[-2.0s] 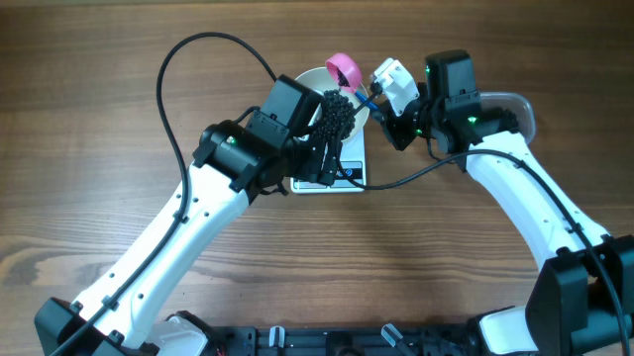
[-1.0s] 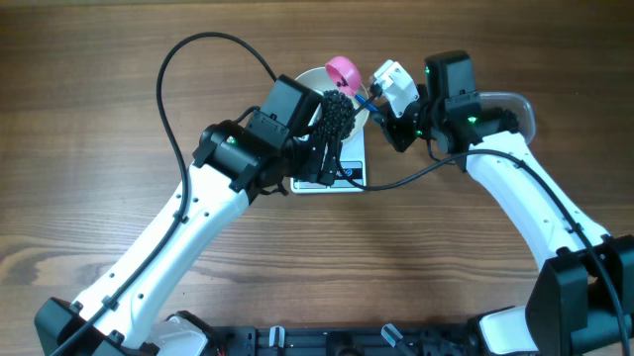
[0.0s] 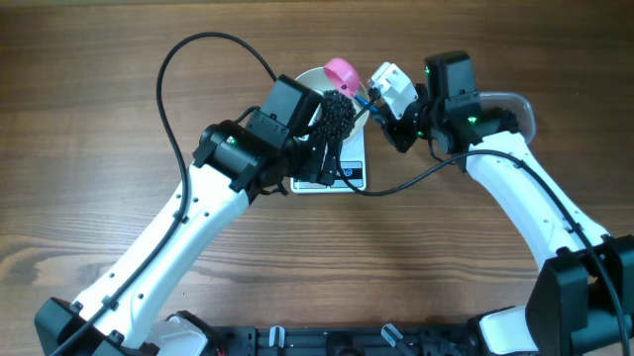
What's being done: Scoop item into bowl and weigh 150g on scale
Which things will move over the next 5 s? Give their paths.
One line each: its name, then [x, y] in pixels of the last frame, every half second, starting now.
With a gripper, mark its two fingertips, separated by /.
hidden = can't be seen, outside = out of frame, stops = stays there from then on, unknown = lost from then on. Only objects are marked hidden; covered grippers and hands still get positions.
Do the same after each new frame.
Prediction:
pink scoop with blue handle: [350, 86] [353, 84] [357, 75] [497, 67] [503, 117] [494, 126] [488, 125] [482, 125] [477, 125] [475, 125] [482, 123]
right gripper: [372, 118]/[377, 112] [373, 116]/[378, 110] [372, 109]/[378, 103] [497, 103]/[505, 101] [503, 135]/[510, 133] [496, 145]/[502, 143] [490, 147]/[496, 144] [484, 149]/[490, 145] [478, 151]/[484, 146] [474, 152]/[481, 147] [485, 151]/[493, 145]

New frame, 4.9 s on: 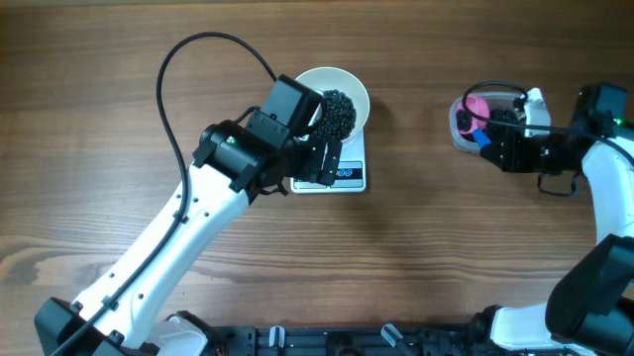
pink scoop with blue handle: [477, 124] [499, 123] [462, 92] [407, 73] [355, 76] [350, 82] [349, 86] stops
right gripper: [481, 151]/[488, 145] [501, 150]/[509, 144] [470, 126]/[478, 119] [419, 111]/[428, 103] [369, 110]/[375, 104] [363, 115]/[370, 109] [364, 119]/[371, 113] stops

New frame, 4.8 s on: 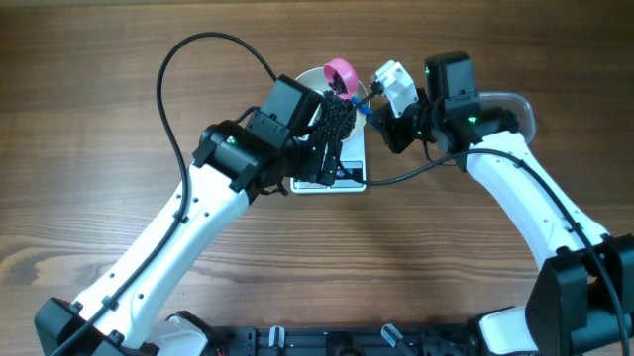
pink scoop with blue handle: [350, 88] [352, 87] [354, 86] [353, 74] [442, 52] [502, 94] [506, 126] [502, 136] stops
right gripper: [369, 120]/[374, 114] [368, 118]/[374, 112] [367, 117]/[373, 111] [359, 107]/[367, 101] [442, 83]/[452, 77] [498, 116]/[508, 110] [502, 141]/[512, 136] [504, 150]/[521, 138] [520, 148]/[546, 128] [526, 153]/[551, 140] [513, 170]/[540, 150]

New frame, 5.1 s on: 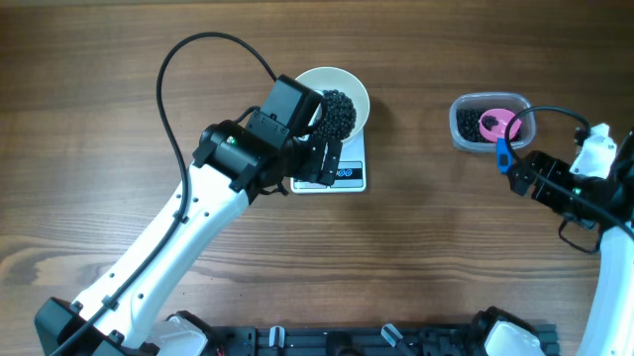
right gripper: [510, 173]/[538, 152] [519, 156]/[556, 145] [508, 157]/[568, 155] [488, 167]/[555, 167] [479, 173]/[544, 173] [470, 179]/[532, 178] [462, 181]/[524, 177] stops

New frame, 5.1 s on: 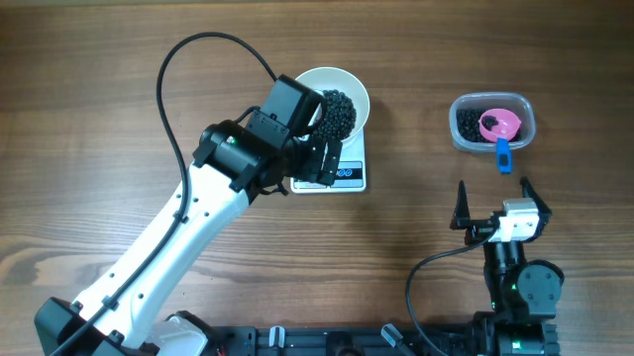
left gripper: [266, 121]/[336, 141] [266, 121]/[336, 141] [221, 114]/[296, 124] [178, 117]/[254, 116] [139, 156]/[209, 147] [140, 171]/[203, 162] [150, 180]/[207, 174] [159, 185]/[215, 182] [163, 187]/[221, 187] [154, 189]/[212, 185] [157, 189]/[215, 185]

